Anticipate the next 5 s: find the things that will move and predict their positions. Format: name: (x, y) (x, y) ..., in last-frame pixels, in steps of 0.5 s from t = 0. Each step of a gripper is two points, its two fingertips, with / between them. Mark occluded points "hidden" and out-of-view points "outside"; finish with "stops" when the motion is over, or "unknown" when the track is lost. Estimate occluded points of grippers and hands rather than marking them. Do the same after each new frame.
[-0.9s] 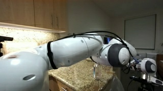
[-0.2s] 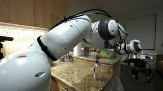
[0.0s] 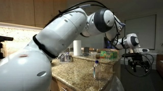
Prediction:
clear water bottle with blue cap: (97, 71) (97, 71) (97, 71) (97, 71) (97, 71) (97, 71) (97, 71) (97, 71) (97, 71) (97, 71) (104, 68)
gripper: (147, 74)/(136, 73) (141, 64)/(131, 63) (136, 61)/(126, 60) (124, 52)/(115, 51) (113, 57)/(104, 55) (106, 60)/(97, 59) (105, 64)/(97, 62) (103, 63)/(95, 62) (101, 64)/(94, 62) (99, 63)/(96, 62) (104, 61)/(101, 61)

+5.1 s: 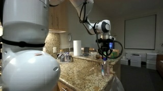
clear water bottle with blue cap: (105, 68) (127, 68) (135, 77) (128, 79) (119, 83) (115, 86) (113, 88) (113, 89) (118, 90) hidden hidden
gripper: (106, 60)/(103, 60) (127, 57)/(122, 57) (138, 68)/(133, 67) (133, 72)/(128, 70) (127, 76)/(123, 73) (124, 81)/(121, 78) (122, 84)/(119, 81) (121, 85)/(118, 82) (126, 88)/(123, 84) (129, 89)/(122, 83) (137, 76)/(124, 71)

